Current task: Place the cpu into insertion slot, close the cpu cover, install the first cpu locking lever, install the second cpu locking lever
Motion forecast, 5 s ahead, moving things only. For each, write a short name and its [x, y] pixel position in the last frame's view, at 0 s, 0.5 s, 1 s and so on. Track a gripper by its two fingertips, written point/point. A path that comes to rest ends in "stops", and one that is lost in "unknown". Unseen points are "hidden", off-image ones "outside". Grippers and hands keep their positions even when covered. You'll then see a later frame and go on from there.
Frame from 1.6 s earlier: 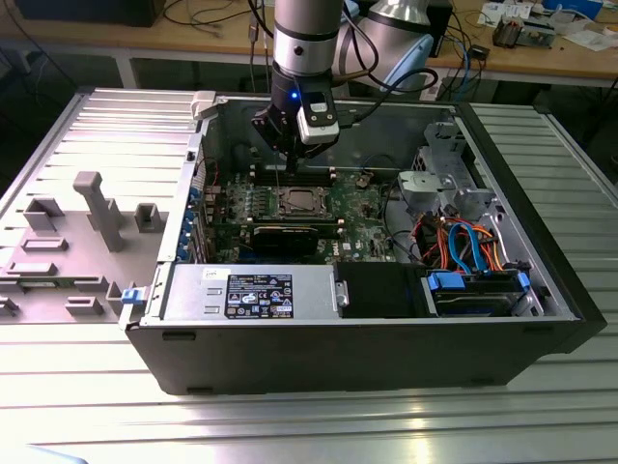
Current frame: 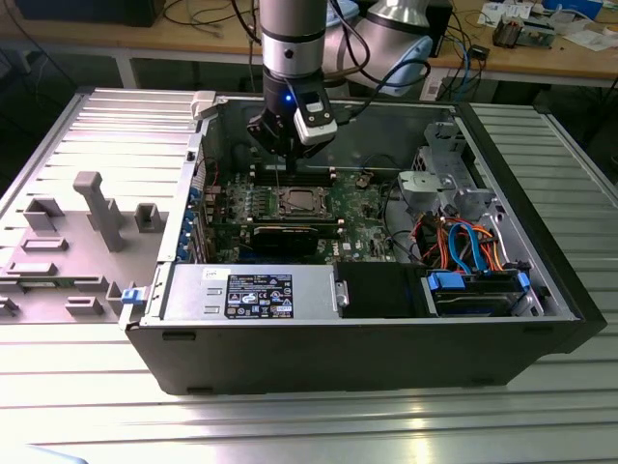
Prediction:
gripper: [291, 173]/[291, 173] [288, 173]/[288, 173] [288, 173]/[288, 173] [288, 173]/[288, 173] [285, 173]/[285, 173] [277, 172]/[276, 172] [275, 172]/[275, 172] [270, 172]/[269, 172] [267, 172]/[267, 172] [266, 169]/[265, 169] [266, 165]/[265, 165]

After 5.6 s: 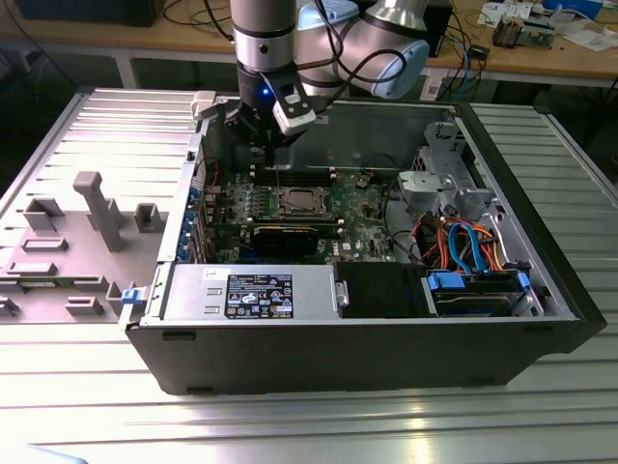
first metal cpu locking lever: [277, 178] [289, 177] [295, 178] stops
gripper: [270, 163]/[269, 163] [281, 162]/[280, 162] [284, 163]/[283, 163] [284, 166]/[284, 166] [284, 166]/[284, 166] [284, 166]/[284, 166] [286, 166]/[286, 166] [290, 168]/[290, 168] [294, 169]/[293, 169] [298, 170]/[297, 170] [303, 169]/[303, 169]

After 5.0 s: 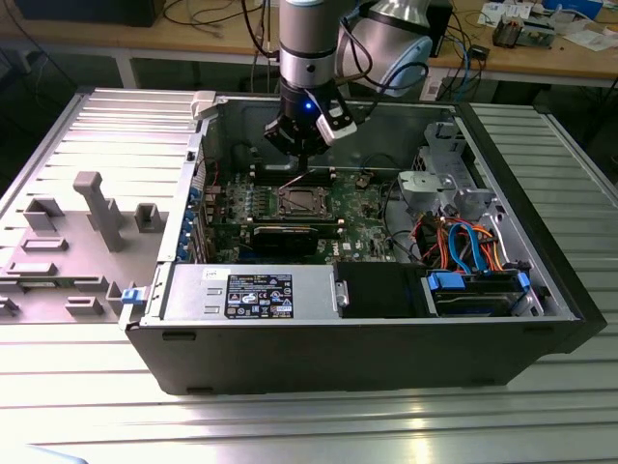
gripper: [303, 169]/[303, 169] [305, 170]/[305, 170] [302, 170]/[302, 170] [299, 170]/[299, 170] [299, 172]/[299, 172] [302, 173]/[301, 173] [307, 175]/[307, 175] [308, 177]/[307, 177] [309, 181]/[309, 181] stops

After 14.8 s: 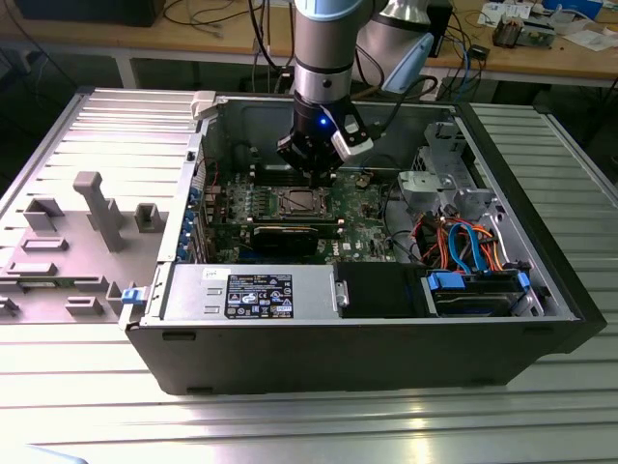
gripper: [314, 186]/[313, 186] [314, 188]/[314, 188] [315, 185]/[315, 185] [317, 195]/[316, 195] [317, 200]/[317, 200] [312, 204]/[312, 204] [297, 204]/[296, 204] [290, 206]/[289, 206] stops

